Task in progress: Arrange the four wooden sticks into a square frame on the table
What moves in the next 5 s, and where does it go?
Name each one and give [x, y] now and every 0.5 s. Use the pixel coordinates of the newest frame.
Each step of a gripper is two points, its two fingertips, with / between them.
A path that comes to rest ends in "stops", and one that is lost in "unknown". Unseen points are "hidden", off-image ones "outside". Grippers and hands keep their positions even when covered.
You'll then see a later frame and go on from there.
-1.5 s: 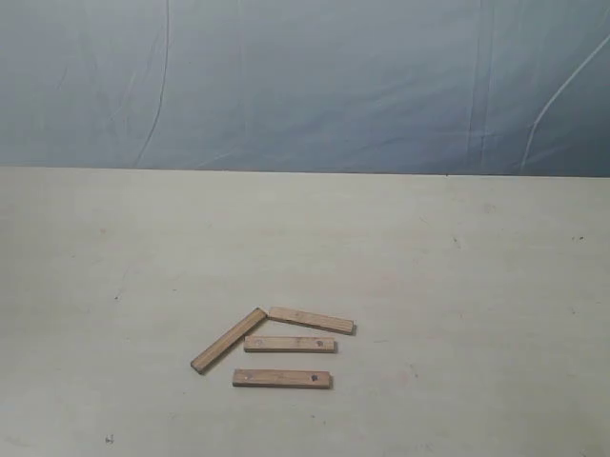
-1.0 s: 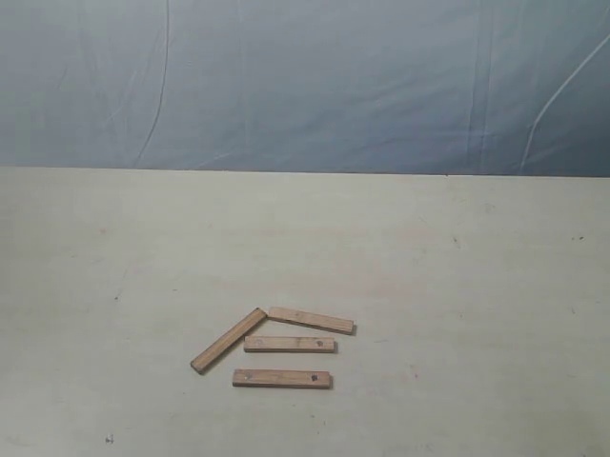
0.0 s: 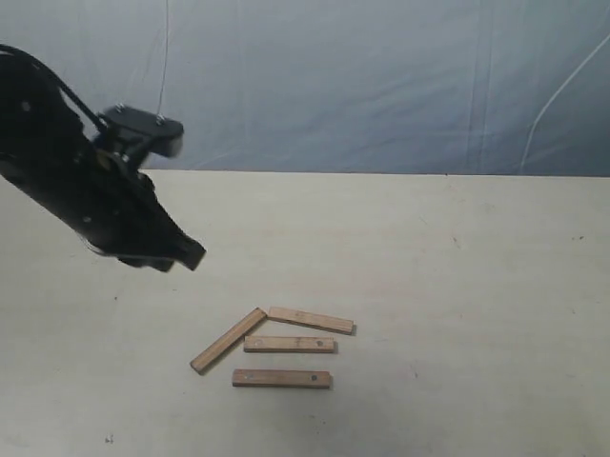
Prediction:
plain wooden stick: [229, 340] [227, 337] [225, 333] [226, 342] [231, 370] [235, 397] [231, 395] [209, 343] [189, 281] [218, 274] [224, 274]
wooden stick with two magnets: [282, 379] [282, 379] [282, 379] [281, 377] [279, 373] [276, 369] [270, 352] [253, 311] [227, 258] [250, 255] [255, 257]
robot's left gripper: [161, 260]/[171, 264] [200, 321]/[233, 342] [201, 326]/[233, 347] [211, 332]/[226, 340] [197, 353]/[218, 354] [236, 403]/[259, 401] [244, 416]/[266, 414] [190, 337]/[213, 336] [188, 276]/[206, 277] [210, 272]/[227, 273] [205, 262]/[233, 263]

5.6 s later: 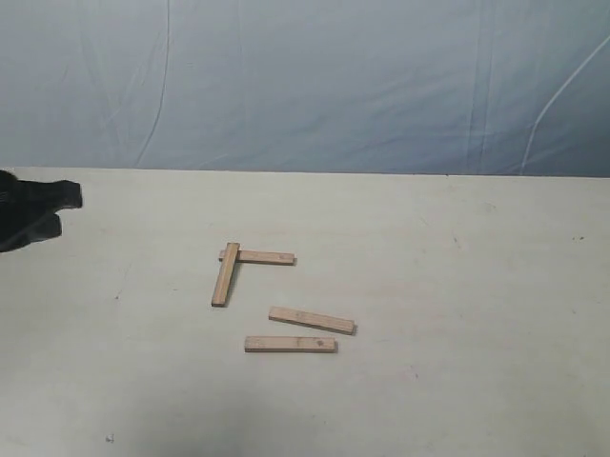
plain wooden stick: [311, 320] [311, 320] [311, 320] [311, 320] [311, 320] [311, 320] [311, 320] [311, 320] [300, 287] [293, 269] [289, 271]
robot's left gripper: [62, 230]/[62, 230] outside outside outside outside stops
robot's right gripper: outside outside outside outside [430, 105]/[430, 105] [405, 188]/[407, 186] [305, 319]/[324, 290] [296, 332]/[315, 303] [296, 315]/[305, 303] [295, 242]/[311, 242] [268, 273]/[284, 274]

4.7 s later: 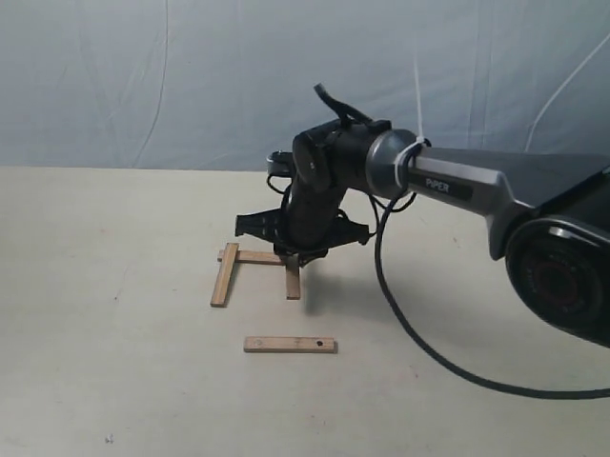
plain wooden stick: [225, 274] [223, 265] [235, 270] [252, 295] [248, 288] [245, 279] [244, 281] stops
wooden stick with two magnets: [256, 257] [257, 250] [268, 254] [283, 275] [282, 271] [279, 262] [277, 265] stops
plain wooden stick: [293, 270] [287, 272] [300, 279] [321, 297] [317, 295] [312, 284] stops
wooden stick with two magnets: [290, 345] [290, 345] [290, 345] [289, 338] [289, 319] [285, 309] [284, 310] stops
robot's right gripper: [282, 261]/[299, 262] [271, 276]/[287, 277] [291, 239]/[309, 238] [306, 301]/[324, 299] [304, 300]/[321, 298] [297, 274]/[314, 272] [296, 283]/[318, 281] [391, 265]/[391, 265] [608, 290]/[608, 290] outside outside

